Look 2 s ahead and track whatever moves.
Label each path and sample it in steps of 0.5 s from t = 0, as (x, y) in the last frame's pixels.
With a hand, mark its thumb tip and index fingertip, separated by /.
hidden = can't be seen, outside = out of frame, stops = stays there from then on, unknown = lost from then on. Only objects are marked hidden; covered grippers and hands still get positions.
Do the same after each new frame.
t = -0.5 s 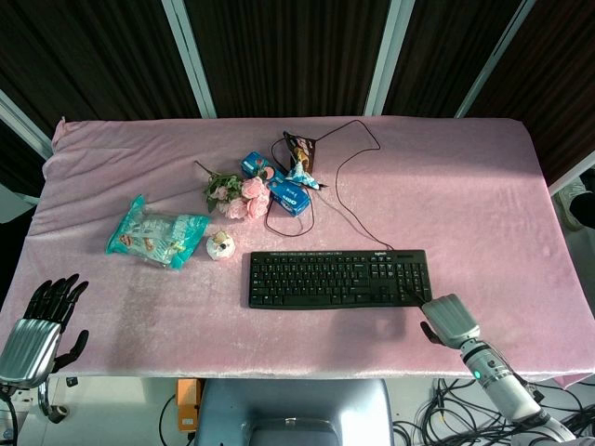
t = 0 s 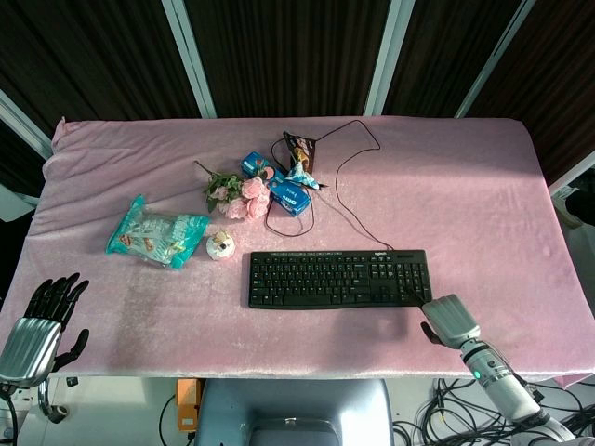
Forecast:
right robot hand: (423, 323)/(406, 288) (419, 325)/(402, 291) (421, 324)/(404, 291) (427, 322)/(412, 287) (446, 323)/(430, 282)

